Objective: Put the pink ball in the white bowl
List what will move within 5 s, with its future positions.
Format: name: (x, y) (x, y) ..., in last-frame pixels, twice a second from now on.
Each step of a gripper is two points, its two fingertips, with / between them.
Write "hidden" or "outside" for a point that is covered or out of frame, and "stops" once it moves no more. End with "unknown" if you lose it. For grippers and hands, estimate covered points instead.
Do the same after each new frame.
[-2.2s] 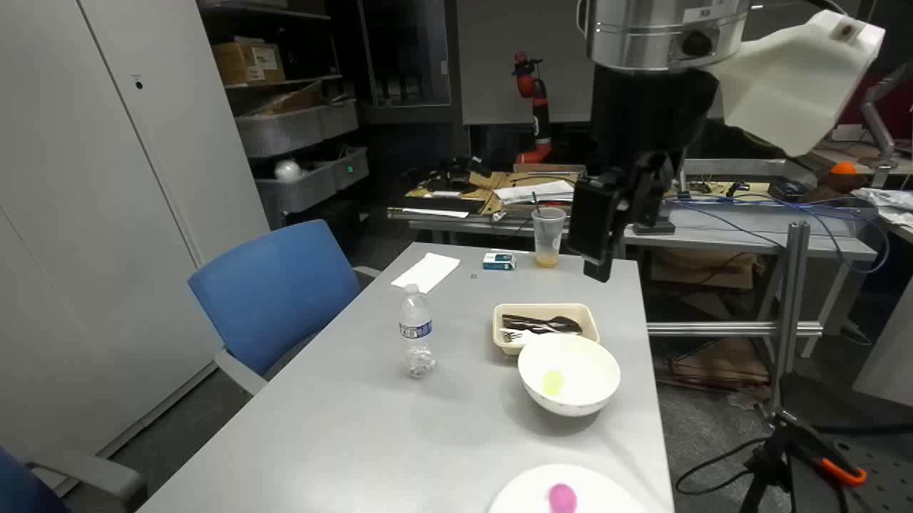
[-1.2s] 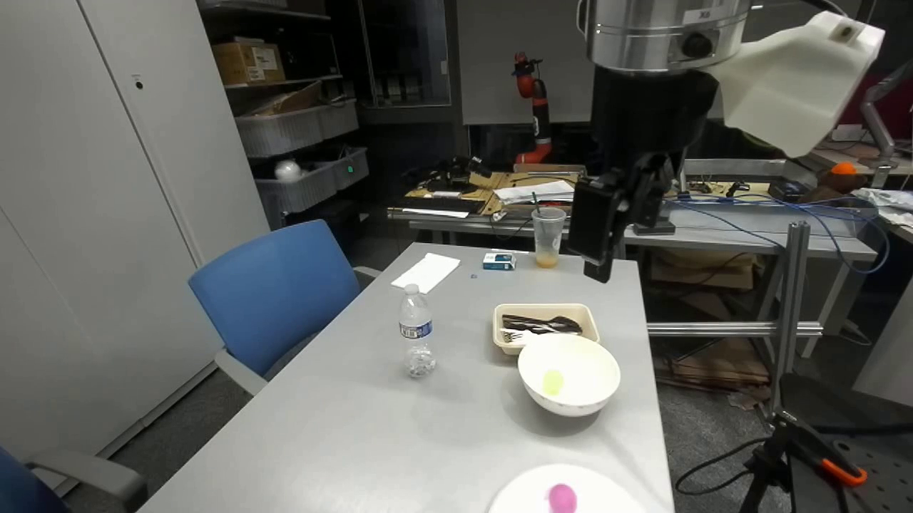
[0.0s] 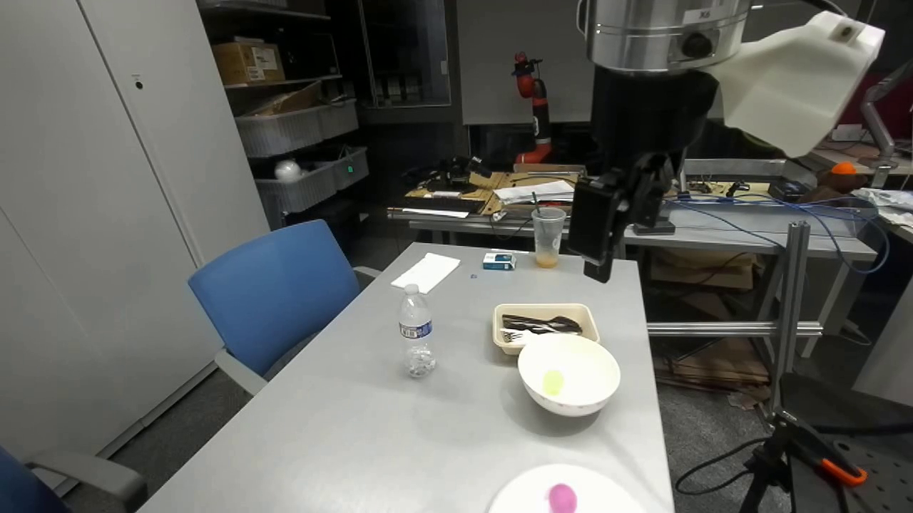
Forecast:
gripper: (641, 221)/(597, 270) (641, 223)/(598, 272) (561, 220)/(510, 263) (503, 234)/(445, 276) (515, 245)/(459, 287) (554, 313)/(502, 354) (559, 352)/(507, 395) (567, 362)/(514, 404) (575, 405)/(518, 434) (582, 439)/(526, 464) (582, 437)/(527, 462)

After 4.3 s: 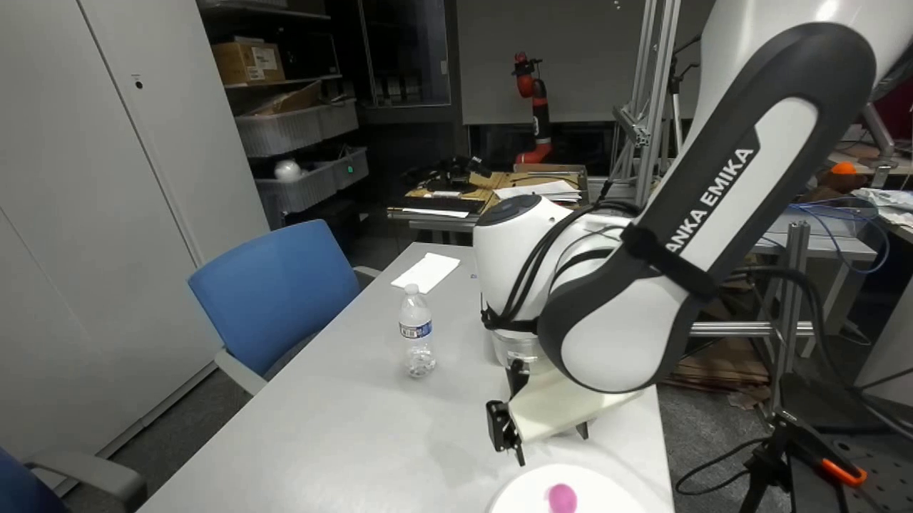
pink ball: (562, 499) (562, 499) (562, 499) (562, 499) hidden hidden hidden (581, 440) (587, 399) (581, 366) (578, 356)
gripper: (580, 432)/(523, 457) (582, 438)/(526, 463) (579, 446)/(524, 467) (574, 470)/(518, 488) (579, 489)/(526, 506) (576, 502)/(550, 510) (581, 502)/(555, 510) (591, 455)/(565, 464) (603, 393)/(577, 399) (591, 367)/(566, 371) (590, 359)/(565, 361)

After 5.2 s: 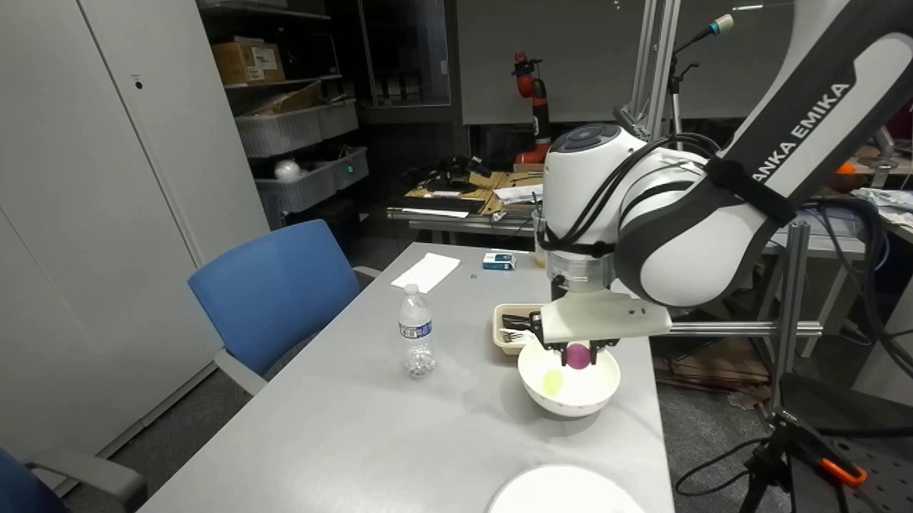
pink ball: (578, 356) (591, 346) (586, 343) (576, 354) (571, 365) (567, 376) (564, 388) (575, 385) stops
gripper: (590, 359)/(565, 360) (604, 350)/(580, 351) (599, 348)/(577, 348) (587, 360)/(566, 359) (590, 356)/(545, 354) (598, 338)/(547, 339) (601, 328)/(545, 335) (609, 335)/(550, 351) (619, 335)/(560, 355) stops

